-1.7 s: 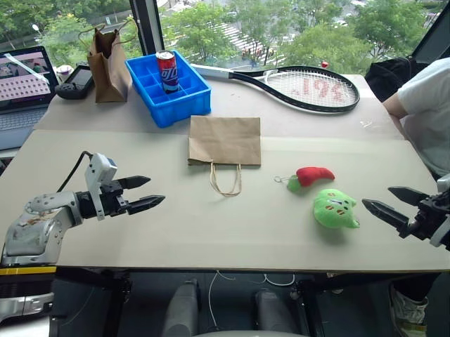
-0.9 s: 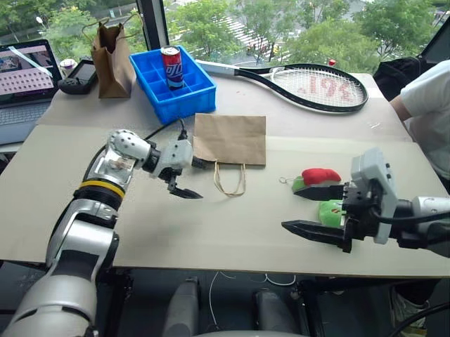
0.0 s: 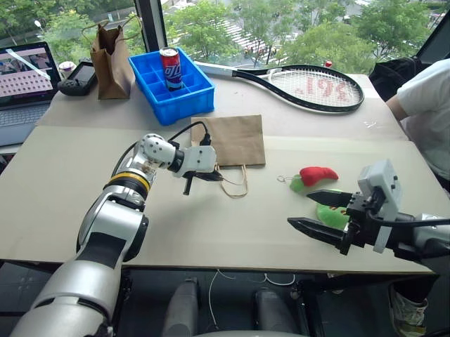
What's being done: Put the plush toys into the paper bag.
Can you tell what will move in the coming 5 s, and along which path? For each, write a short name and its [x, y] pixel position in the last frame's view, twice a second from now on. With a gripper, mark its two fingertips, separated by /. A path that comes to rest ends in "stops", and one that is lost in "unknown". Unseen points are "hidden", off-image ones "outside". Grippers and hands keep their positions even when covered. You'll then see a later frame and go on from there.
brown paper bag: [229, 143] [237, 161] [241, 169] [238, 160] [236, 153] [231, 154] [235, 157] [236, 157] [238, 159] [243, 162] [246, 165]
green round plush toy: [335, 209] [335, 209] [335, 209] [335, 209] [335, 209] [335, 209] [336, 209] [328, 195] [287, 174] [250, 175] [244, 176]
left gripper: [224, 179]/[223, 176] [245, 166]/[244, 163] [256, 139]/[255, 135] [254, 91]/[252, 87] [252, 87]/[250, 83] [248, 119]/[247, 115] [253, 123]/[251, 119] [254, 120]/[253, 117] [261, 120]/[259, 117] [272, 124]/[270, 120] [275, 129]/[274, 126]
right gripper: [287, 220]/[306, 194] [267, 206]/[276, 195] [250, 197]/[254, 195] [238, 197]/[243, 193] [247, 187]/[255, 181] [260, 170]/[273, 161] [308, 177]/[332, 165] [317, 196]/[330, 187] [282, 178]/[292, 167] [245, 180]/[254, 170] [263, 174]/[281, 159]

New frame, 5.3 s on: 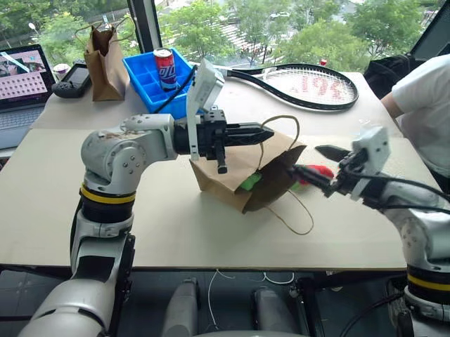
brown paper bag: [247, 168] [249, 167] [251, 165] [247, 171] [247, 170] [248, 170] [248, 169] [251, 167] [261, 166] [271, 166] [273, 166]
red chili plush toy: [310, 177] [317, 179] [326, 182] [289, 185] [266, 180] [262, 176] [264, 173] [263, 170] hidden hidden hidden
left gripper: [274, 133]/[273, 131] [273, 134]/[272, 131] [270, 134]/[269, 131] [276, 136]/[274, 133] [274, 131]/[273, 129] [272, 129]/[271, 126] [272, 127]/[271, 124] [265, 123]/[263, 119] [256, 119]/[250, 110] [247, 114]/[237, 102] [234, 122]/[217, 101]
right gripper: [288, 168]/[315, 147] [313, 168]/[328, 159] [323, 178]/[327, 173] [288, 173]/[291, 170] [267, 177]/[272, 169] [262, 180]/[274, 171] [280, 215]/[295, 209] [280, 199]/[285, 196] [276, 159]/[280, 156] [272, 118]/[276, 116] [283, 137]/[289, 133]

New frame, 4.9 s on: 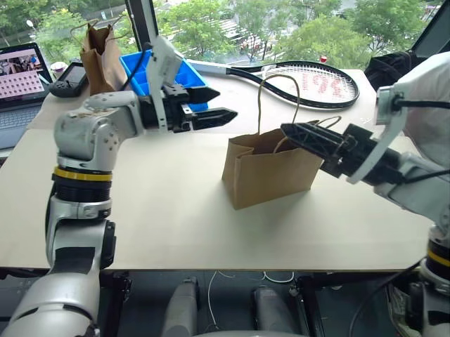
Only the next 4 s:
brown paper bag: [273, 166] [273, 166] [273, 166] [275, 169] [277, 174] [267, 187] [258, 200] [254, 203] [252, 203]
left gripper: [238, 113]/[220, 93] [217, 159]/[206, 133] [232, 164]/[221, 143] [248, 168]/[237, 149] [257, 170]/[250, 159] [241, 176]/[236, 169] [224, 183]/[222, 178] [210, 190]/[209, 178] [191, 192]/[192, 165]
right gripper: [281, 126]/[285, 124] [290, 180]/[304, 168] [269, 182]/[274, 180] [267, 181]/[271, 179] [264, 180]/[269, 178] [304, 186]/[308, 184] [344, 192]/[348, 190] [352, 191]/[356, 189] [353, 189]/[357, 187]

